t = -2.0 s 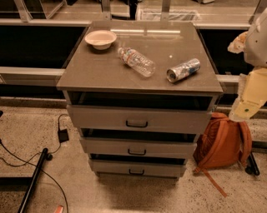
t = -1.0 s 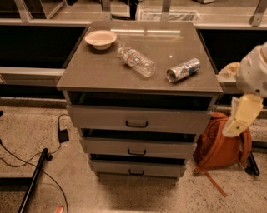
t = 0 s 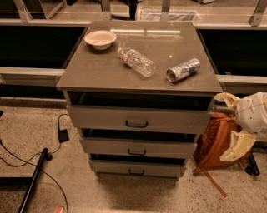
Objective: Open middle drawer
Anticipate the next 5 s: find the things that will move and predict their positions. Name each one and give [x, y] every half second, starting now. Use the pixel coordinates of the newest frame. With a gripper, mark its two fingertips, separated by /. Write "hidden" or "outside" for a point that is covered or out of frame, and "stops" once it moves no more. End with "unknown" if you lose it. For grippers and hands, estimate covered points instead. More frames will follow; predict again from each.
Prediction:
robot gripper: [214, 97]/[222, 159] [201, 111]/[207, 168] [186, 133]/[193, 183] [188, 130]/[192, 177] [181, 133]/[186, 178] [171, 142]/[178, 185] [169, 149]/[176, 189] [173, 145]/[177, 185] [174, 141]/[176, 181] [173, 138]/[175, 177] [172, 136]/[174, 172]

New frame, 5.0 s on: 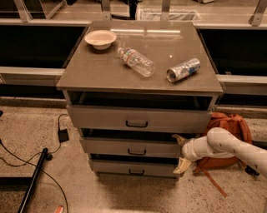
grey drawer with black handle: [138, 145] [138, 145] [138, 145] [138, 147] [138, 150] [137, 153] [137, 156] [137, 160] stops
robot gripper: [172, 136]/[174, 172] [171, 138]/[172, 170] [171, 139]/[172, 171] [171, 143]/[174, 175] [171, 148]/[176, 181] [171, 155]/[180, 188] [172, 164]/[182, 196] [173, 171]/[183, 202] [174, 172]/[184, 206] [168, 162]/[173, 187] [162, 156]/[164, 167]

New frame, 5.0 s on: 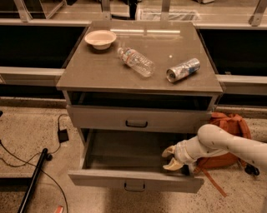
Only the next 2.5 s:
grey drawer with black handle: [137, 162] [137, 162] [137, 163] [136, 167] stops
robot gripper: [162, 156]/[164, 167] [159, 163]/[160, 165] [156, 172]/[158, 174] [157, 179]/[158, 181] [163, 176]/[165, 180] [168, 172]/[170, 177]

